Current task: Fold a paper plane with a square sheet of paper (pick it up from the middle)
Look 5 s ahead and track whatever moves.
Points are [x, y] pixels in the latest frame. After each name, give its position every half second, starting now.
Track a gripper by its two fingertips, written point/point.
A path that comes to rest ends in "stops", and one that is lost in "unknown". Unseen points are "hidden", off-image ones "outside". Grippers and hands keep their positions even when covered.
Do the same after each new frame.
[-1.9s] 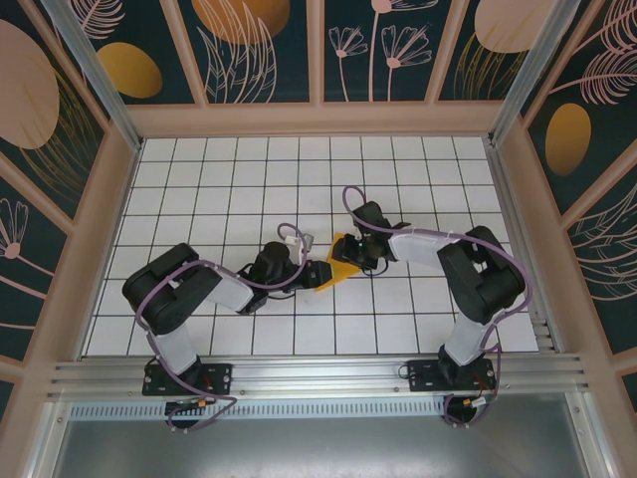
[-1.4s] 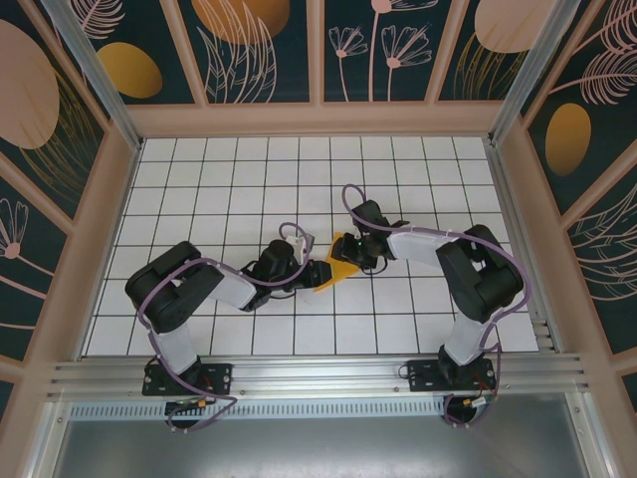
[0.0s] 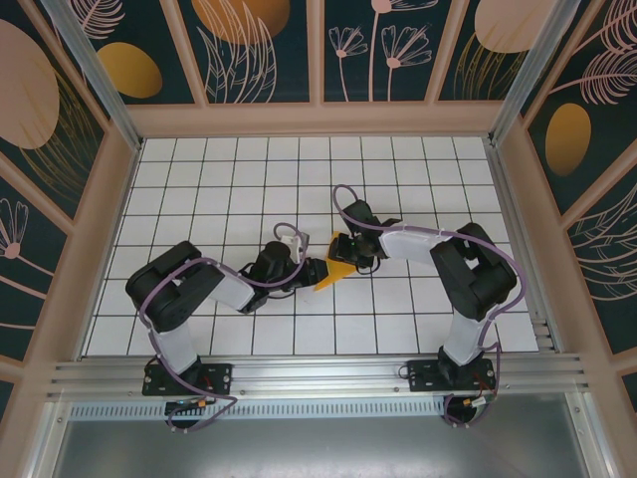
robot's right gripper: [336, 258]/[351, 262] [336, 258]/[351, 262] [336, 258]/[350, 262] [334, 255]/[349, 258] [337, 240]/[344, 242] [335, 257]/[338, 258] [335, 265]/[338, 265] [339, 257]/[342, 258] [340, 258]/[343, 259] [338, 252]/[345, 253] [345, 251]/[356, 254]

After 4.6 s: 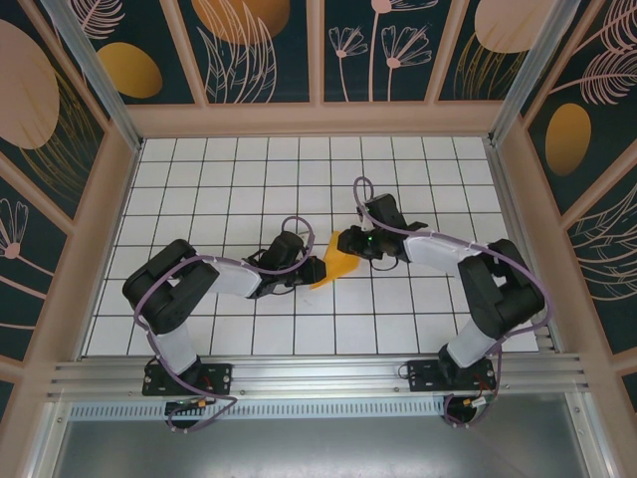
robot's left gripper: [322, 270]/[325, 270] [322, 270]/[325, 270] [317, 260]/[325, 258] [322, 259]/[330, 258] [330, 261]/[335, 260] [331, 262]/[332, 262] [328, 265]/[328, 265] [328, 264]/[328, 264] [326, 264]/[328, 263] [320, 263]/[326, 261] [316, 270]/[324, 268]

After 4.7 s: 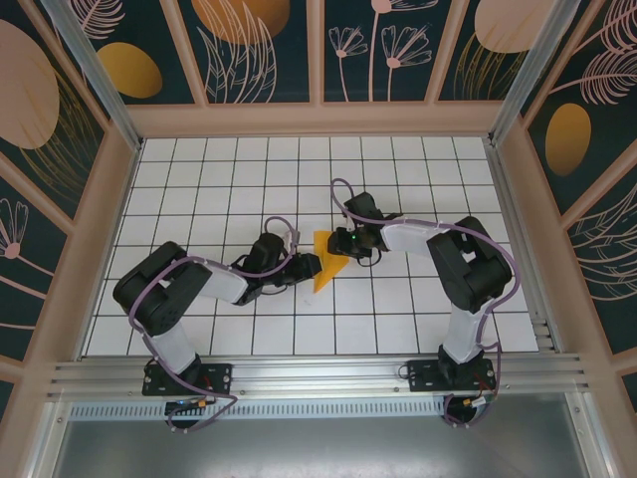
robot's left gripper: [316, 268]/[323, 265] [319, 265]/[328, 263] [319, 268]/[329, 267] [322, 268]/[324, 268] [319, 274]/[320, 274] [319, 273]/[319, 273] [318, 273]/[319, 272] [310, 271]/[314, 269] [317, 274]/[321, 272] [316, 277]/[319, 276] [314, 280]/[315, 279]
robot's right gripper: [332, 249]/[343, 251] [332, 249]/[343, 251] [332, 249]/[343, 251] [332, 249]/[342, 251] [330, 250]/[341, 252] [325, 259]/[336, 260] [322, 260]/[332, 261] stops

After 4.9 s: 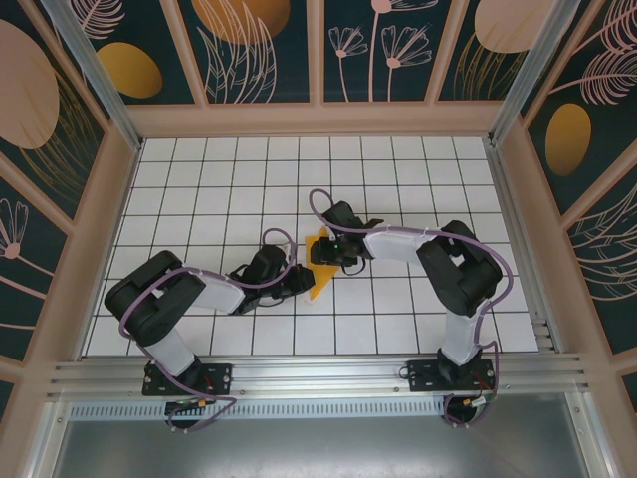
robot's left gripper: [314, 280]/[315, 279] [314, 280]/[315, 280] [314, 280]/[314, 280] [314, 280]/[314, 280] [313, 280]/[314, 280] [313, 280]/[314, 280] [314, 281]/[314, 281] [313, 286]/[315, 285] [314, 288]/[316, 288] [315, 292]/[316, 292] [309, 304]/[312, 304]
robot's right gripper: [317, 259]/[333, 260] [317, 259]/[332, 260] [317, 256]/[331, 257] [320, 250]/[323, 250] [318, 266]/[320, 266] [314, 265]/[316, 265] stops

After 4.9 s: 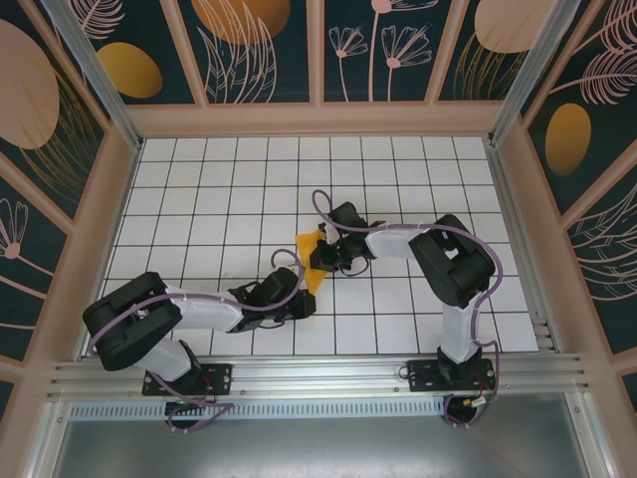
orange folded paper: [314, 258] [322, 261] [326, 263] [326, 265] [328, 264] [328, 264] [327, 264] [327, 263] [326, 262] stops
robot's left gripper: [313, 304]/[315, 304] [297, 281]/[301, 280] [310, 281]/[313, 280] [316, 280]/[317, 280] [317, 283]/[317, 283] stops
robot's right gripper: [312, 267]/[314, 267] [321, 267]/[322, 268] [322, 268]/[323, 269] [321, 270]/[322, 271] [332, 256]/[334, 257] [329, 257]/[330, 257] [330, 253]/[332, 253] [350, 227]/[351, 228] [321, 265]/[323, 265] [320, 270]/[321, 270] [343, 230]/[344, 231]

